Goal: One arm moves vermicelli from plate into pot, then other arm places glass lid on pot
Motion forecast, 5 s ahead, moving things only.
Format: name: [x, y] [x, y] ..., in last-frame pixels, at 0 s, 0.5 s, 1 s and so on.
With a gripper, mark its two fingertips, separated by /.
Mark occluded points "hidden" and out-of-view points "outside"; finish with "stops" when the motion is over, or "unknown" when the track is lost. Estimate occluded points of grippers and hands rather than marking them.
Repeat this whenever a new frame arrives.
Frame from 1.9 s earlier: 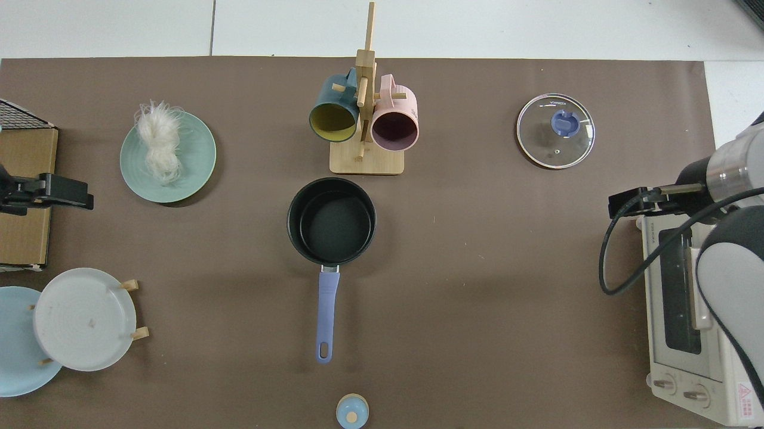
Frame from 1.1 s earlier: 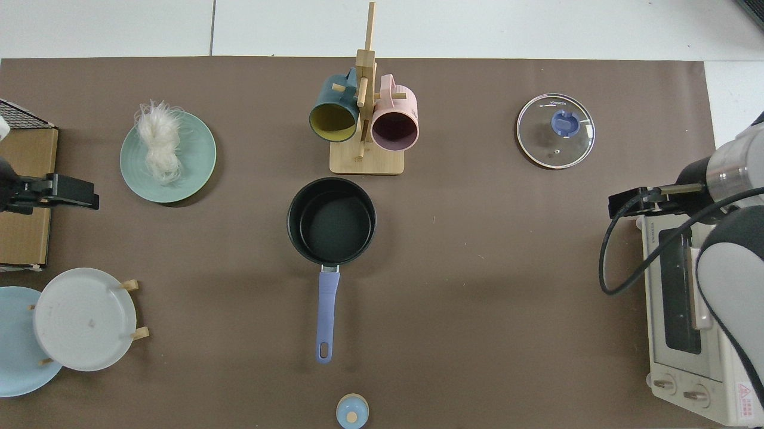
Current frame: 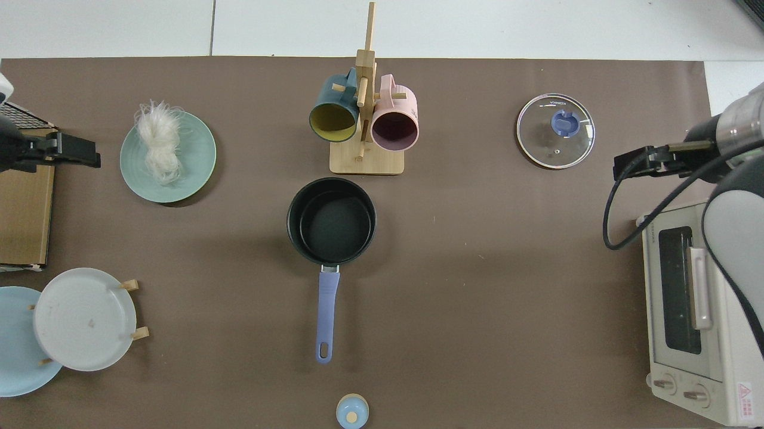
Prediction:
white vermicelli bundle: [160, 143] [160, 143] [160, 143] [162, 143] [165, 132] [198, 128] [289, 176] [328, 217] [335, 222] stops
glass lid with blue knob: [555, 131] [555, 131] [555, 131] [555, 131] [555, 131] [554, 131] [551, 131] [564, 115] [596, 118] [646, 149] [640, 185]
left gripper: [100, 161]/[94, 147] [136, 125]/[132, 113] [164, 120]/[161, 109] [184, 128]/[180, 116] [184, 126]/[181, 111] [214, 120]/[208, 96] [311, 157]/[306, 138] [349, 197]/[345, 184] [354, 206]/[352, 194] [355, 209]/[352, 189] [300, 176]/[295, 159]
right gripper: [615, 174]/[615, 160] [570, 117]/[571, 100] [559, 122]/[561, 103] [560, 130]/[563, 110] [561, 132]/[563, 113] [561, 131]/[563, 113] [558, 131]/[560, 113] [571, 114]/[573, 96] [604, 121]/[607, 102] [655, 151]/[653, 131] [654, 191]/[651, 171]

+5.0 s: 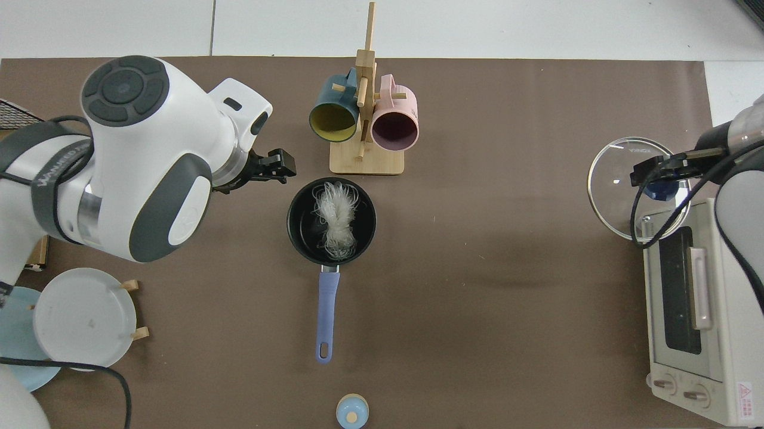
glass lid with blue knob: [639, 188] [510, 207] [410, 210] [346, 212] hidden hidden hidden hidden hidden hidden [332, 218]
left gripper: [294, 173]/[289, 156] [166, 182]/[163, 164] [123, 188]/[119, 171] [100, 192]/[94, 175] stops
right gripper: [653, 195]/[651, 175] [514, 214]/[513, 194] [409, 216]/[408, 196] [338, 219]/[338, 200] [329, 224]/[329, 205] stops

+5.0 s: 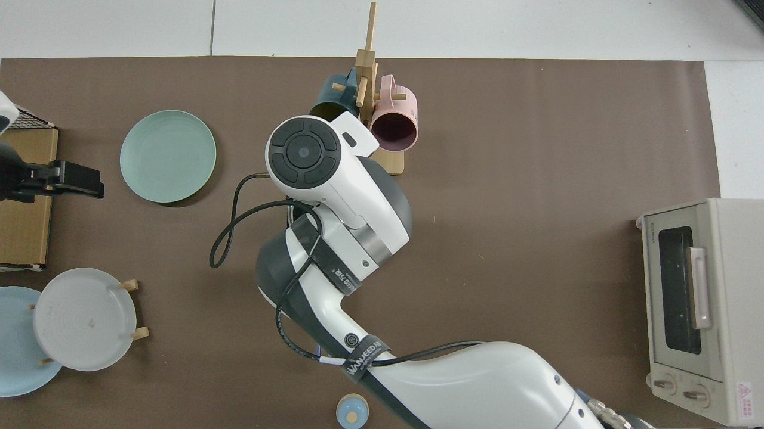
right gripper: [330, 223]/[330, 204] [331, 222]/[331, 203] [328, 224]/[328, 204] [329, 226]/[329, 202] [325, 226]/[325, 201] [375, 224]/[375, 203] [493, 226]/[493, 208] [576, 228]/[576, 211] [623, 214]/[623, 198] [608, 204]/[607, 188] [635, 201]/[635, 186]

